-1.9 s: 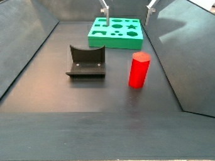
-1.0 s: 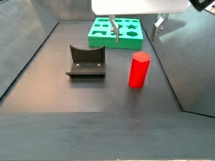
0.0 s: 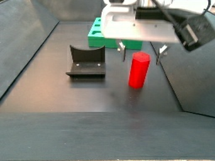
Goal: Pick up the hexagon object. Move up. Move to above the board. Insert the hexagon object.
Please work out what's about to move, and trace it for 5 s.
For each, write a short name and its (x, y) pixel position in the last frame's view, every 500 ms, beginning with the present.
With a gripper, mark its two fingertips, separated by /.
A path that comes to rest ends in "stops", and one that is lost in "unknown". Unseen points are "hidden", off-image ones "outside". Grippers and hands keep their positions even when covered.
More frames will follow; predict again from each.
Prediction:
red hexagonal peg: (139, 70) (139, 70) (140, 70) (142, 62) (144, 54) (146, 47) (153, 29) (161, 9) hidden hidden hidden
gripper: (125, 60)/(154, 63) (133, 69)/(145, 71) (133, 69)/(146, 70) (133, 67)/(145, 69) (134, 56)/(147, 58) (138, 45)/(153, 47) (144, 29)/(161, 31) (151, 3)/(171, 5) outside outside outside

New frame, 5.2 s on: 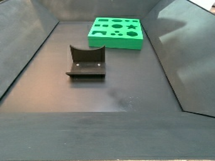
red hexagonal peg: hidden hidden hidden hidden hidden (124, 1) (128, 8) (133, 15) (133, 18) (134, 21) (134, 21)
gripper: outside outside outside outside outside outside (122, 7)/(132, 7) (127, 14)/(137, 14) (127, 17)/(137, 17) (129, 19)/(138, 19) (129, 20)/(138, 20)

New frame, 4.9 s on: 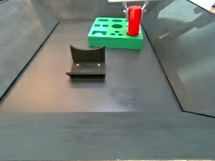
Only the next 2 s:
red hexagonal peg: (134, 21) (134, 22) (134, 22) (133, 27) (132, 33)
gripper: (129, 20)/(138, 19) (129, 21)/(138, 20) (129, 20)/(138, 20) (128, 23)/(137, 23) (127, 32)/(135, 32)

